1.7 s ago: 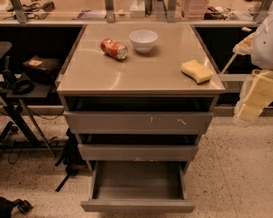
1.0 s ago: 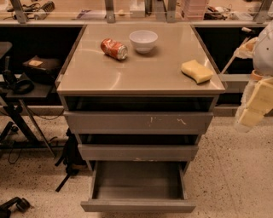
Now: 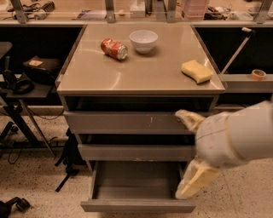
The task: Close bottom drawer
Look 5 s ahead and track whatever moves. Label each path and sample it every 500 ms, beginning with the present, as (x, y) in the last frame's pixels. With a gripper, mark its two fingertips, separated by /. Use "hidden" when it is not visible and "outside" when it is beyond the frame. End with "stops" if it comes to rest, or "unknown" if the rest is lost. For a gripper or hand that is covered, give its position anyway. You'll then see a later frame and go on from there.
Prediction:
robot gripper: (176, 113)/(178, 196) (160, 141)/(164, 204) (145, 169)/(150, 213) (144, 184)/(146, 216) (172, 173)/(165, 216) (181, 175)/(173, 216) (190, 177)/(181, 216) (193, 188)/(183, 216) (193, 200)/(183, 216) (193, 204)/(183, 216) (193, 204)/(183, 216)

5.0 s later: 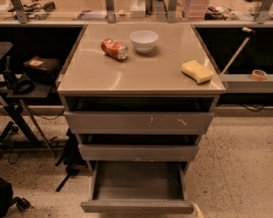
gray bottom drawer: (138, 187) (138, 188) (138, 188) (138, 188) (138, 188) (138, 187) (138, 187) (139, 183) (139, 180) (139, 179) (139, 175)
robot gripper: (193, 204)/(183, 216) (192, 214)/(182, 216) (188, 216)/(178, 216) (180, 216)/(171, 216) (171, 216)/(161, 216) (159, 214)/(151, 216) (147, 210)/(141, 216) (134, 200)/(128, 216) (123, 195)/(119, 216) (127, 194)/(122, 216) (138, 187)/(131, 216)

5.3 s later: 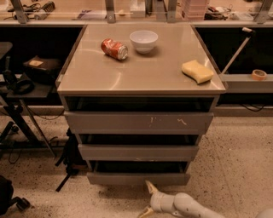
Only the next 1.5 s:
robot gripper: (146, 181)/(138, 216) (151, 175)/(140, 210) (153, 173)/(142, 206) (154, 172)/(143, 203)

